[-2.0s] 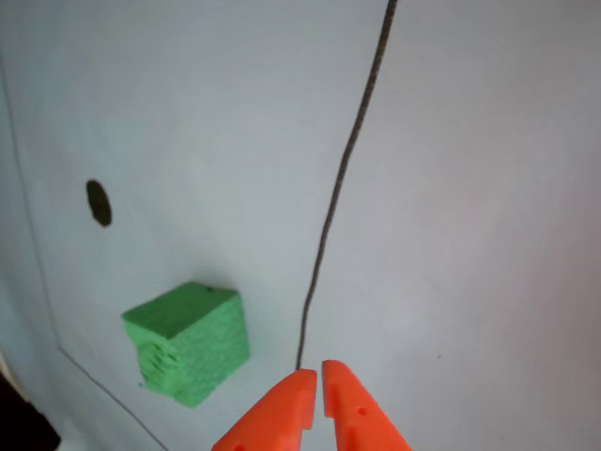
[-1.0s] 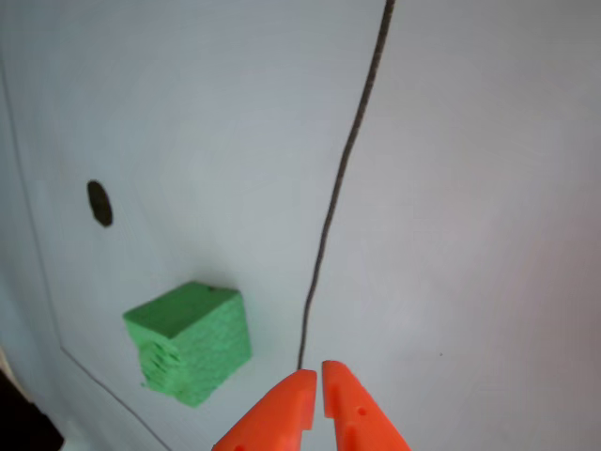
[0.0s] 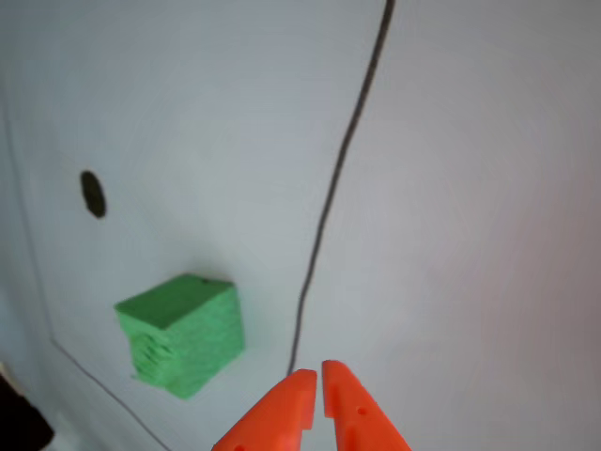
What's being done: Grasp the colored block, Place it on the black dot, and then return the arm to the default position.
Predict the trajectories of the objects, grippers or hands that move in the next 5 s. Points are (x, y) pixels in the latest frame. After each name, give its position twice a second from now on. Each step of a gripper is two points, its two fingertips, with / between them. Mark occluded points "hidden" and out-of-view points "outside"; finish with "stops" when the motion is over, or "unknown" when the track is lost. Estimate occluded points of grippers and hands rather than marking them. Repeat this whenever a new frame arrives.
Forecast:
green block: (181, 334) (217, 288) (202, 263) (230, 279) (233, 284) (195, 303) (158, 368) (150, 395) (224, 371) (261, 363) (269, 362)
orange gripper: (310, 371)/(330, 362) (312, 370)/(331, 361) (313, 369)/(332, 360) (313, 370)/(332, 361) (255, 358)/(332, 358) (69, 375)/(332, 358) (14, 394)/(331, 362) (14, 394)/(331, 362) (128, 386)/(333, 362) (180, 379)/(335, 364) (191, 378)/(336, 365)

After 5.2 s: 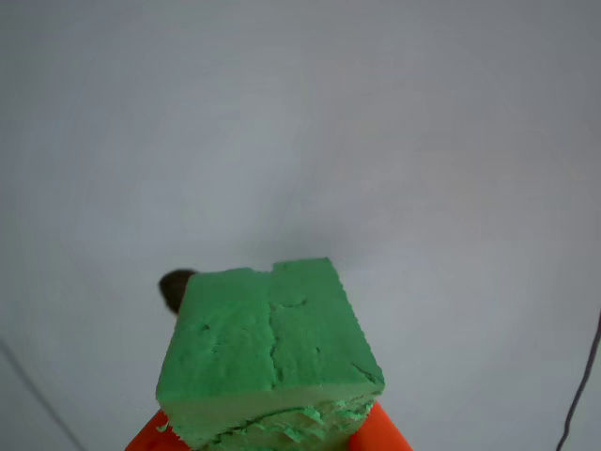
green block: (269, 362) (269, 362) (269, 362) (269, 362) (269, 362) (269, 362) (269, 362) (237, 345) (213, 320) (224, 264) (234, 208)
orange gripper: (191, 378)/(336, 365) (191, 378)/(336, 365) (191, 378)/(336, 365) (191, 378)/(336, 365) (191, 378)/(336, 365) (191, 378)/(336, 365) (191, 378)/(336, 365) (117, 379)/(333, 362) (81, 379)/(330, 361) (195, 375)/(330, 361) (310, 371)/(331, 362)

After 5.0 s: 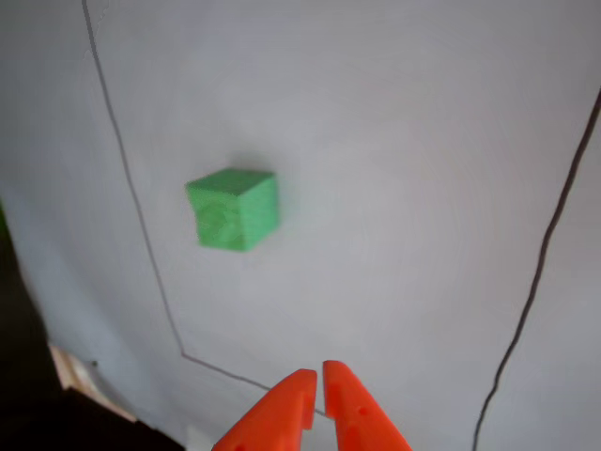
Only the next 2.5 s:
green block: (234, 208) (249, 213) (300, 239) (217, 213) (125, 192) (82, 190)

